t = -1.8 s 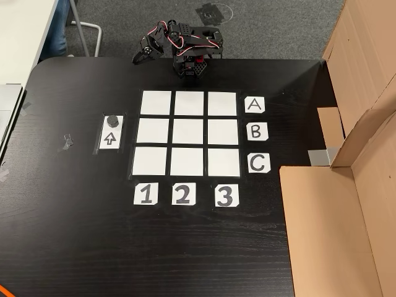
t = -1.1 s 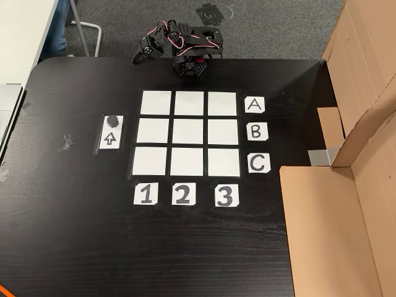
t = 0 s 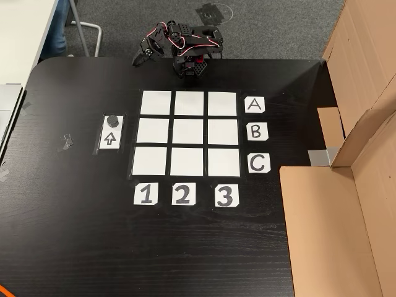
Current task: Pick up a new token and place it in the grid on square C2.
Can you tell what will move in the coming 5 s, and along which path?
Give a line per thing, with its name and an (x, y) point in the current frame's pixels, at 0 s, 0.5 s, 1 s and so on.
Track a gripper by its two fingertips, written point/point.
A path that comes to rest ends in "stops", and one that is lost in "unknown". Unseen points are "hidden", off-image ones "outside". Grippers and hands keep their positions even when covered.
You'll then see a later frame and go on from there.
gripper: (133, 66)/(133, 66) (133, 68)/(125, 65) (128, 58)/(115, 56) (118, 58)/(97, 57) (112, 67)/(88, 69) (106, 80)/(79, 84) (107, 95)/(82, 102) (116, 106)/(91, 116) (117, 112)/(93, 122) (119, 115)/(94, 125) (120, 117)/(96, 127)

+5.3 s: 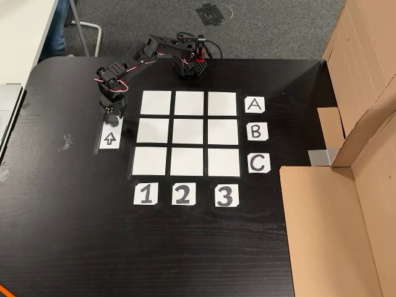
dark octagonal token: (113, 121) (115, 121) (116, 116) (131, 117) (147, 120) (163, 125) (171, 134) (178, 142) (182, 148) (182, 153) (182, 158)
gripper: (120, 119)/(108, 124) (119, 120)/(111, 123) (120, 115)/(112, 119) (132, 116)/(125, 120) (151, 119)/(146, 124) (164, 124)/(159, 129) (172, 132)/(168, 138) (178, 139)/(174, 145) (182, 146)/(178, 152) (183, 148)/(180, 154) (185, 149)/(179, 159)

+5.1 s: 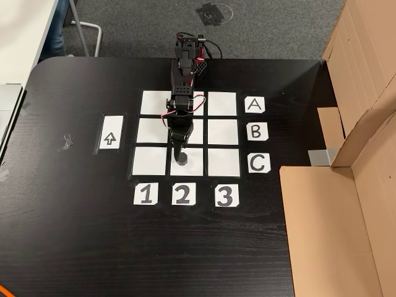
gripper: (185, 149)/(178, 161) (174, 145)/(164, 157) (153, 125)/(139, 132) (126, 96)/(111, 95) (108, 62)/(101, 58) (111, 43)/(109, 41) (120, 45)/(120, 45) (125, 52)/(125, 52) (126, 59)/(126, 59) stops

